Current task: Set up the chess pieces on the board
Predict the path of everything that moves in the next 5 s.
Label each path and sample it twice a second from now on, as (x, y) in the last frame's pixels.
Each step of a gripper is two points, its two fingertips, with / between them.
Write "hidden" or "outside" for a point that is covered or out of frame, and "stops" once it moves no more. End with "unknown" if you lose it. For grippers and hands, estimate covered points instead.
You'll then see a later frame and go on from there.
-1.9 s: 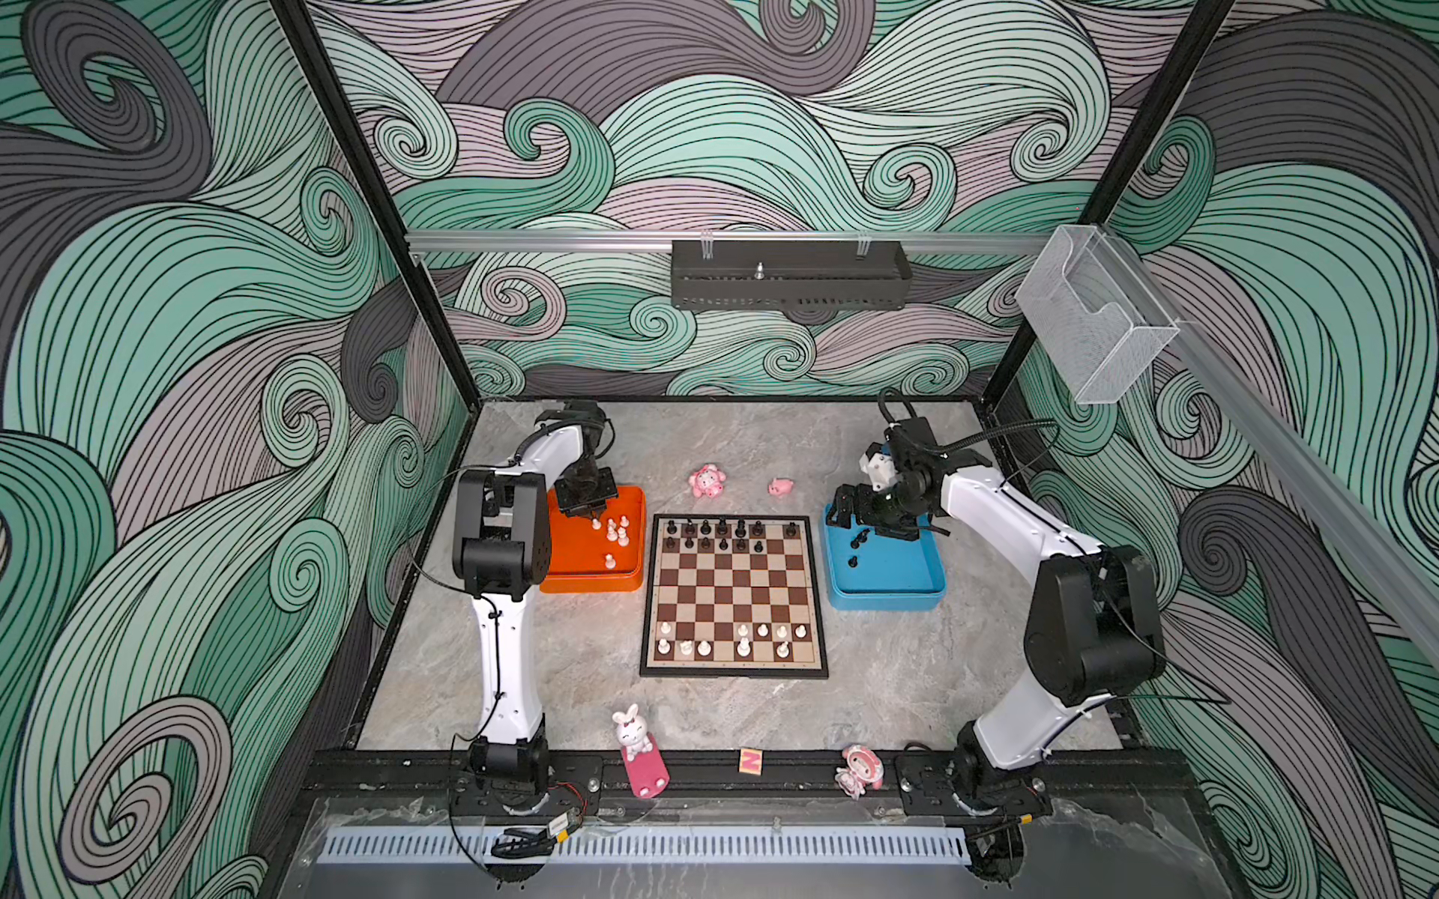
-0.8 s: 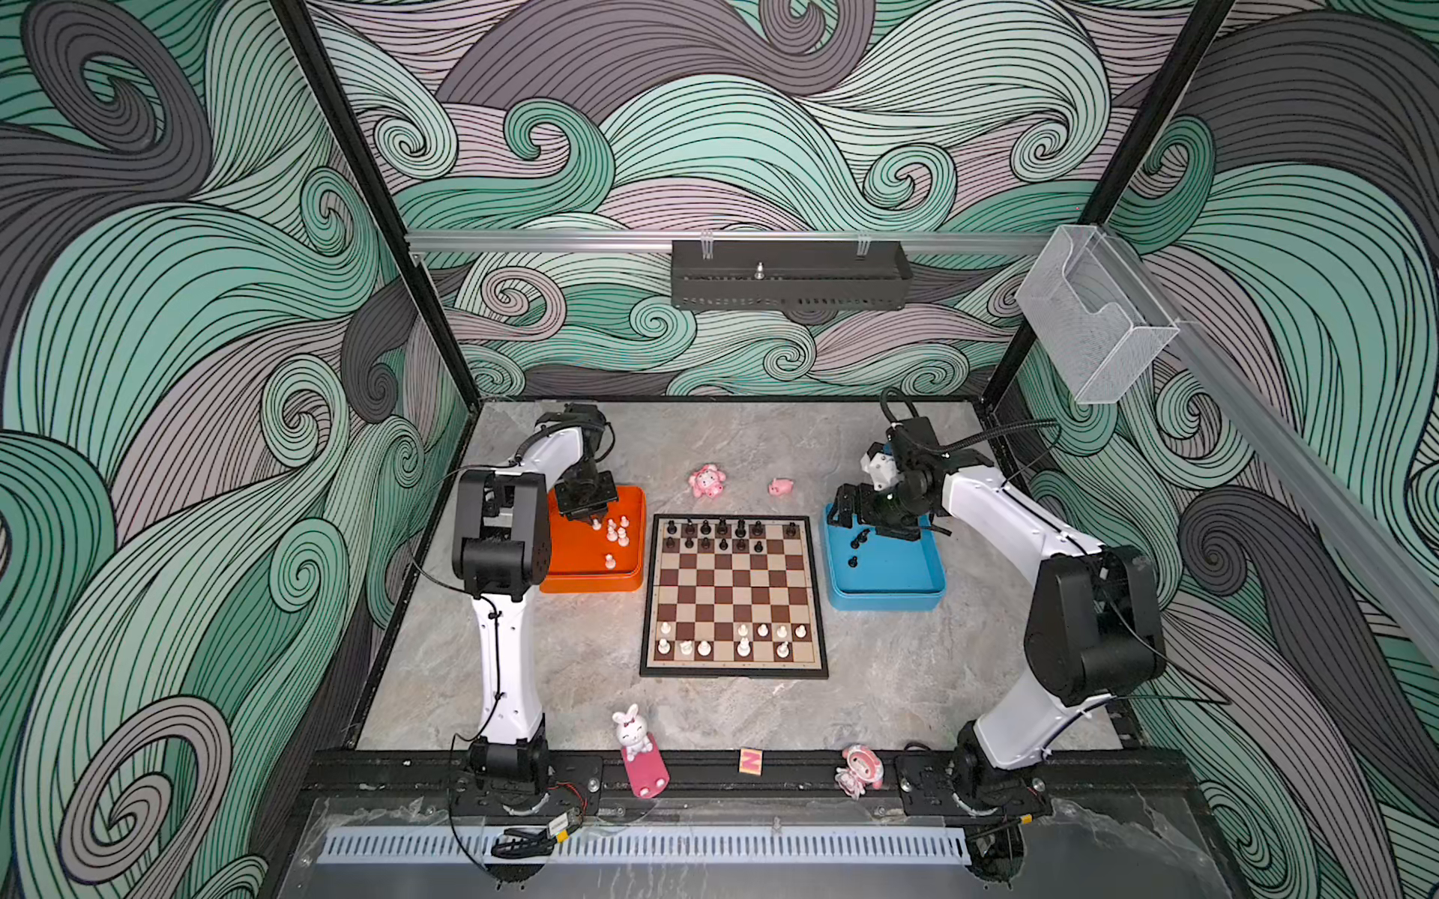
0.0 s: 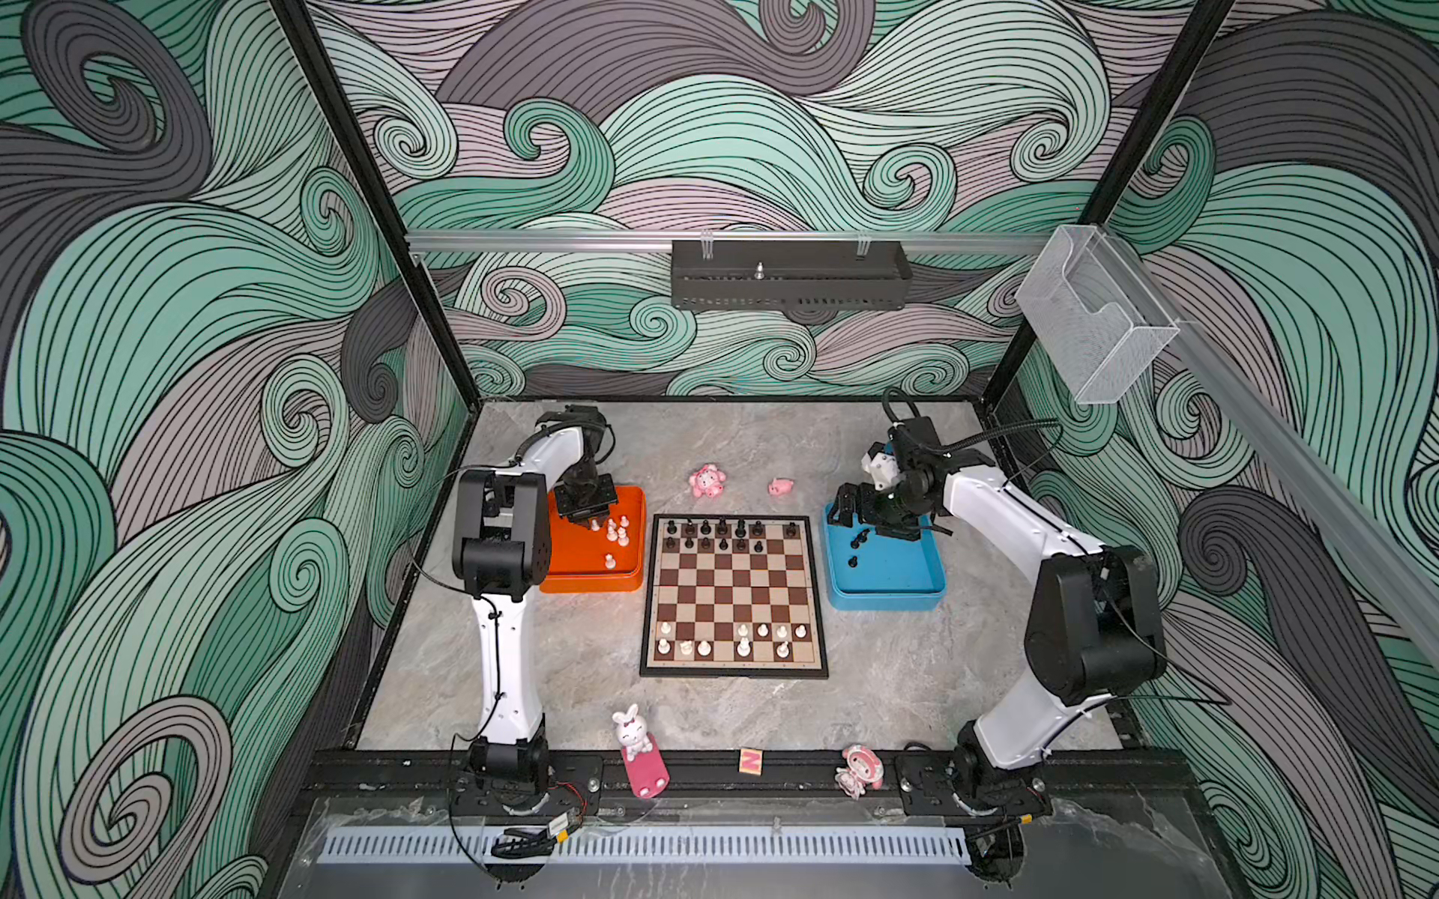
white pawn: (596, 524) (594, 524) (594, 524) (594, 524) (594, 522) (594, 520) (608, 514) (676, 544) (698, 594) (683, 611) (682, 620)
robot's left gripper: (590, 527)/(600, 525) (591, 522)/(599, 520) (589, 519)/(599, 516) (590, 519)/(599, 517) (591, 523)/(599, 521) (591, 520)/(596, 519) (602, 507)/(605, 506) (684, 537)/(688, 538) (697, 592)/(701, 595) (684, 611)/(687, 613) (686, 619)/(690, 620)

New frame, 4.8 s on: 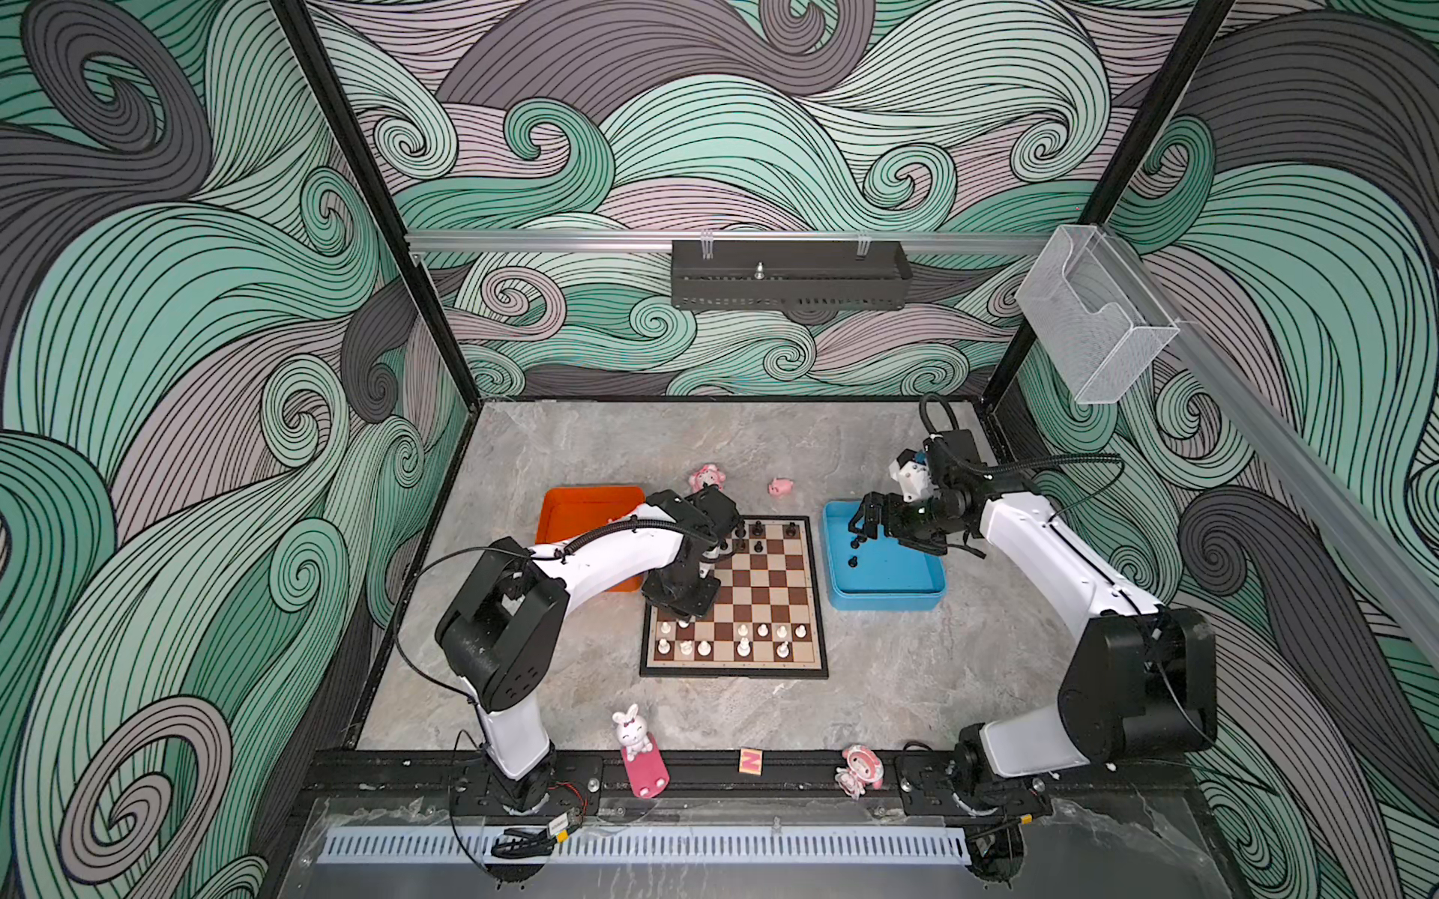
robot's left gripper: (683, 618)/(687, 619) (684, 625)/(688, 627) (684, 629)/(688, 631) (685, 631)/(692, 634) (684, 629)/(690, 631) (683, 628)/(689, 630) (683, 622)/(695, 627) (675, 609)/(702, 622) (663, 557)/(716, 578) (574, 515)/(629, 513) (580, 515)/(618, 511)
robot's right gripper: (851, 527)/(898, 540) (851, 527)/(898, 540) (851, 527)/(898, 540) (851, 528)/(898, 540) (851, 528)/(898, 540) (852, 527)/(898, 540) (852, 527)/(899, 540) (852, 527)/(899, 540) (850, 527)/(895, 541) (800, 529)/(846, 534) (798, 533)/(844, 539)

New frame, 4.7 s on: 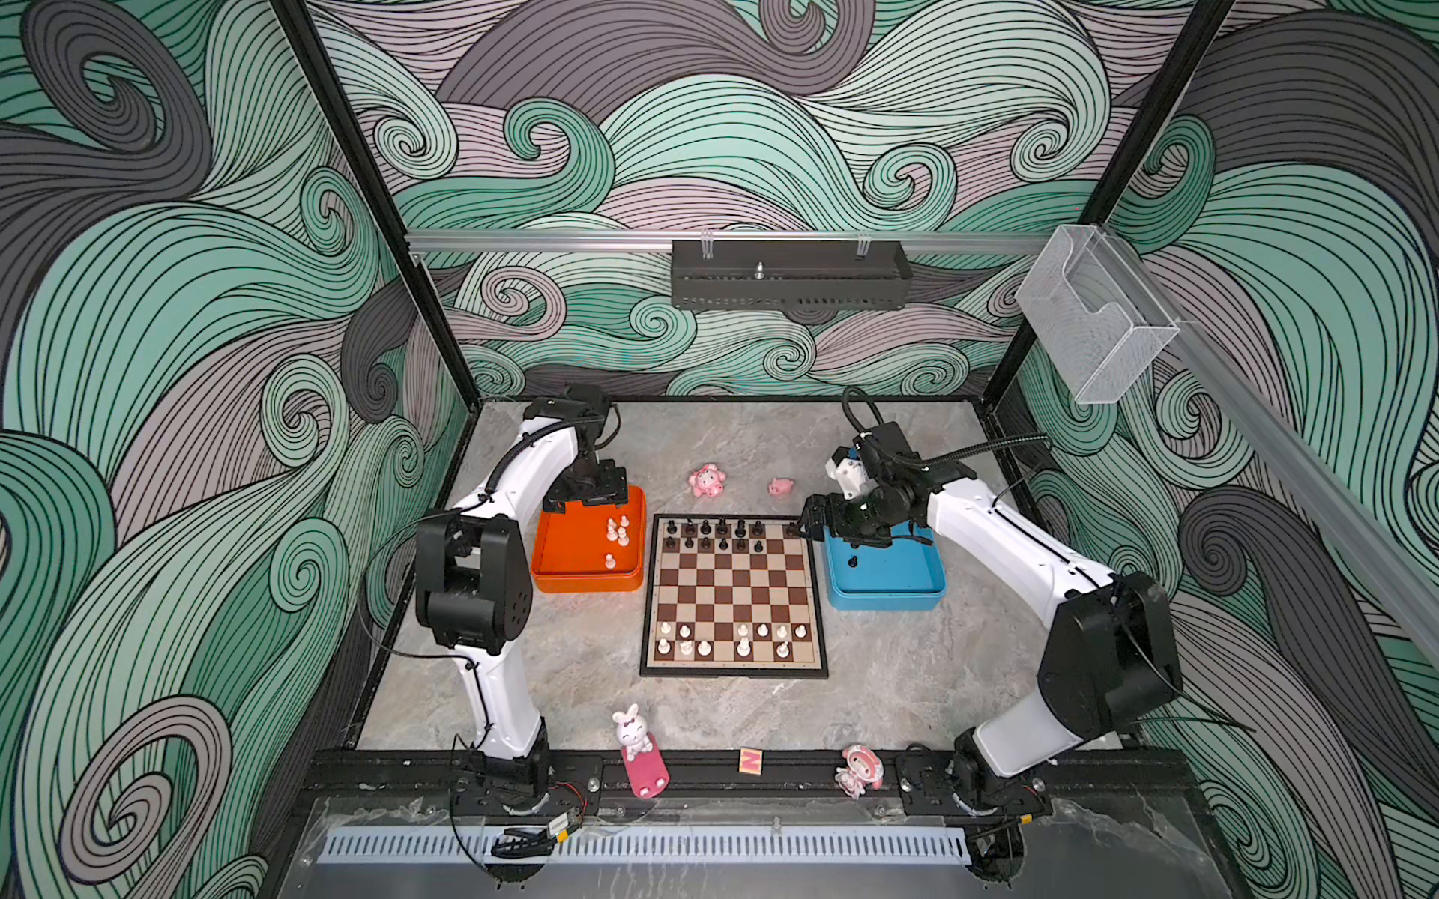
white pawn: (612, 524) (612, 524) (612, 524) (612, 524) (610, 524) (607, 524) (604, 521) (601, 513) (663, 534) (699, 604) (704, 622)
robot's left gripper: (567, 511)/(617, 506) (584, 513)/(615, 509) (589, 519)/(613, 517) (595, 522)/(614, 519) (600, 522)/(611, 521) (603, 522)/(609, 521) (600, 522)/(605, 522) (591, 501)/(595, 500) (659, 527)/(664, 528) (700, 601)/(705, 603) (704, 620)/(709, 622)
robot's right gripper: (797, 532)/(843, 537) (797, 536)/(844, 541) (801, 534)/(848, 540) (804, 533)/(850, 539) (805, 533)/(852, 539) (806, 534)/(853, 540) (807, 533)/(854, 539) (811, 527)/(857, 533) (836, 520)/(882, 531) (844, 527)/(890, 540) (844, 527)/(890, 540)

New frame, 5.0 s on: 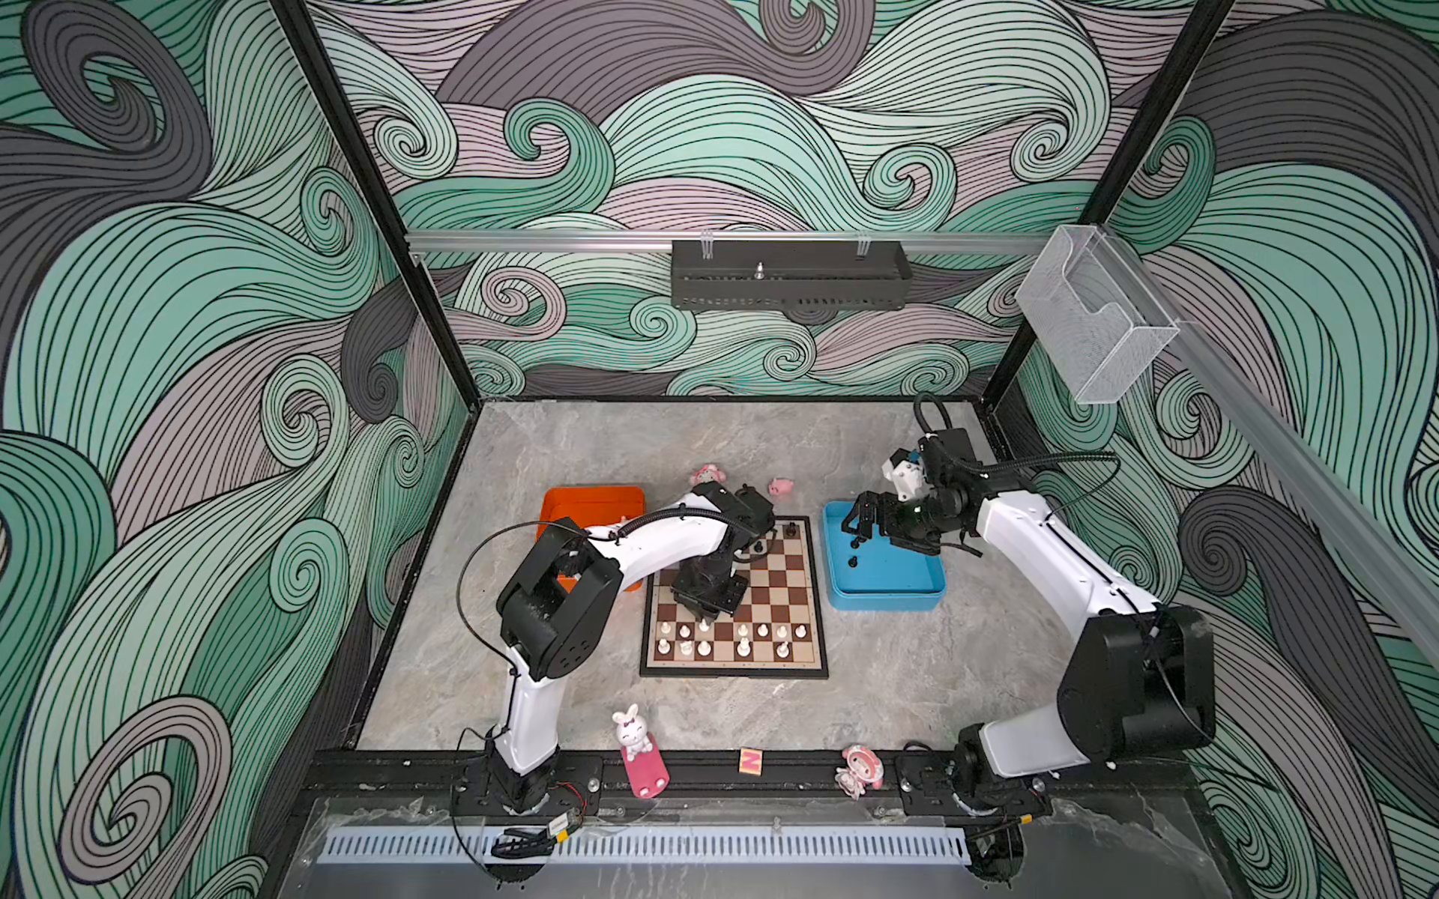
robot's left gripper: (704, 621)/(709, 623) (704, 627)/(709, 629) (703, 626)/(711, 630) (699, 623)/(715, 630) (696, 597)/(729, 611) (651, 553)/(701, 562) (581, 525)/(634, 519) (582, 547)/(615, 542) (591, 553)/(617, 550) (601, 558)/(621, 556) (603, 559)/(619, 558)
robot's right gripper: (844, 527)/(890, 540) (844, 528)/(890, 541) (844, 529)/(890, 542) (844, 529)/(890, 542) (844, 529)/(890, 542) (846, 522)/(889, 536) (805, 514)/(848, 520) stops

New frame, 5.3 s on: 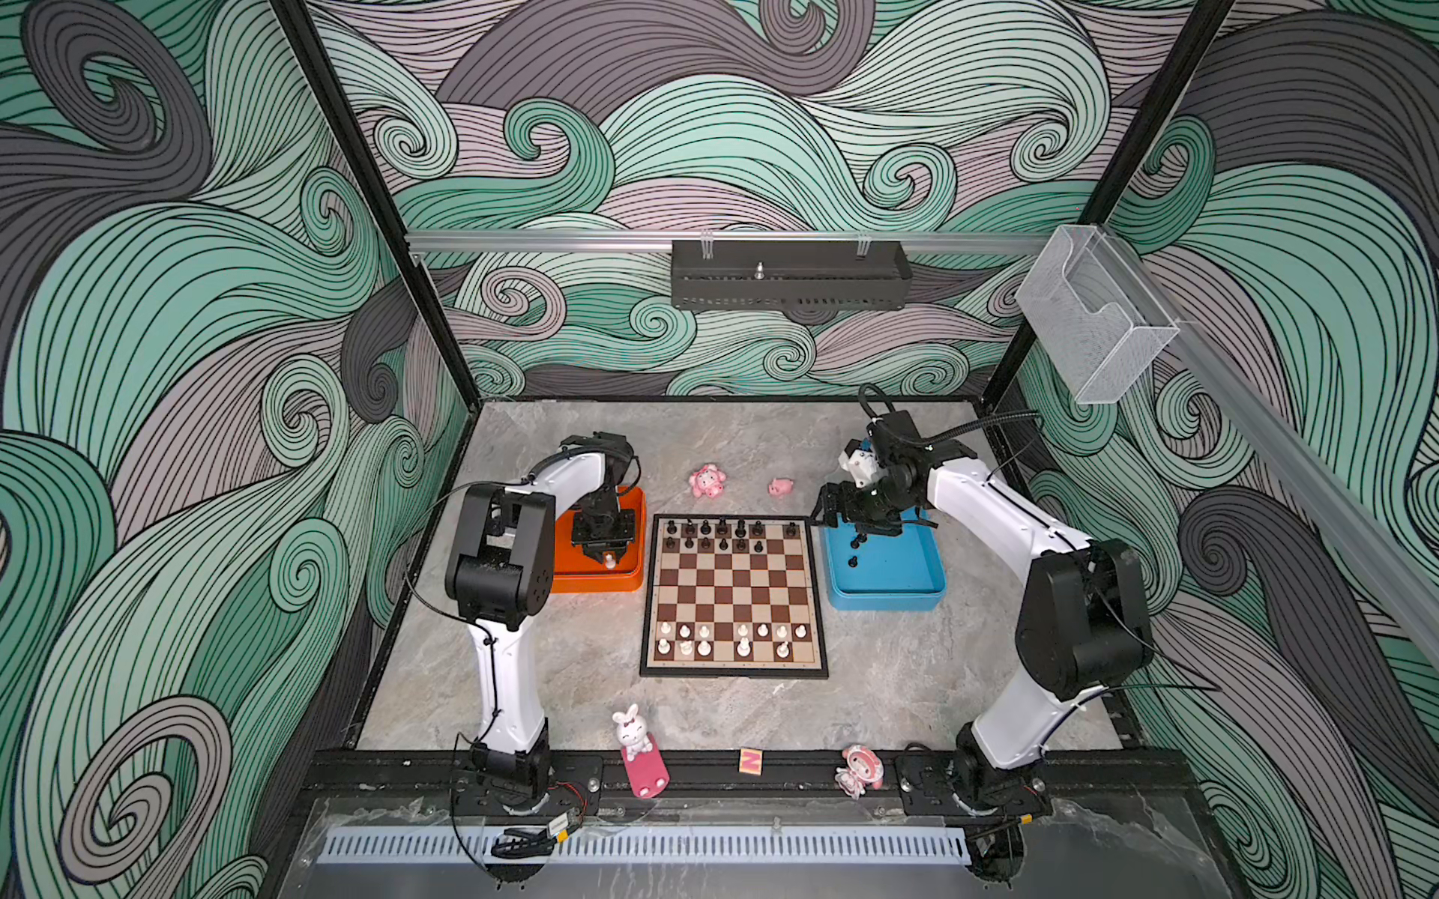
tall white chess piece: (609, 562) (607, 562) (607, 562) (607, 562) (607, 562) (607, 562) (607, 552) (616, 544) (632, 542) (681, 598) (714, 635)
robot's left gripper: (603, 562)/(619, 561) (604, 563)/(614, 562) (600, 550)/(609, 550) (594, 557)/(614, 557) (602, 563)/(615, 564) (605, 565)/(613, 566) (604, 559)/(611, 559) (602, 550)/(609, 550) (630, 541)/(638, 542) (687, 602)/(695, 605) (722, 635)/(730, 639)
robot's right gripper: (812, 521)/(855, 528) (814, 520)/(857, 528) (816, 519)/(859, 527) (818, 520)/(861, 528) (819, 519)/(862, 528) (821, 518)/(864, 528) (821, 522)/(863, 533) (823, 522)/(864, 533) (827, 511)/(869, 521) (842, 522)/(885, 533) (846, 533)/(890, 545)

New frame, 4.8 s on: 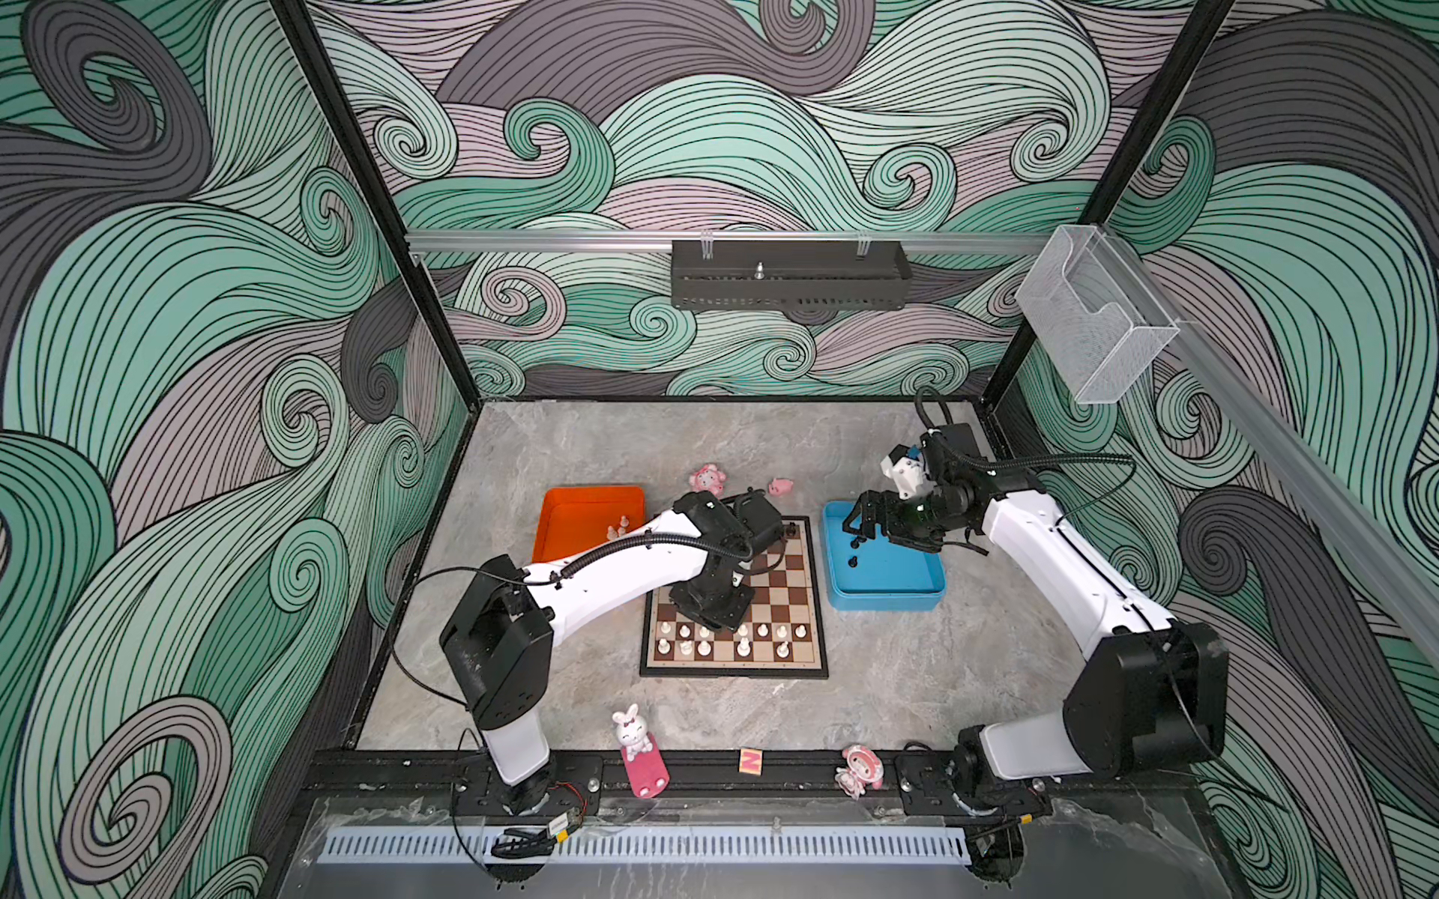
robot's left gripper: (710, 624)/(718, 629) (723, 641)/(731, 646) (718, 650)/(726, 655) (719, 651)/(726, 656) (717, 652)/(725, 656) (715, 641)/(730, 650) (711, 626)/(737, 642) (712, 621)/(737, 637) (708, 631)/(730, 645) stops

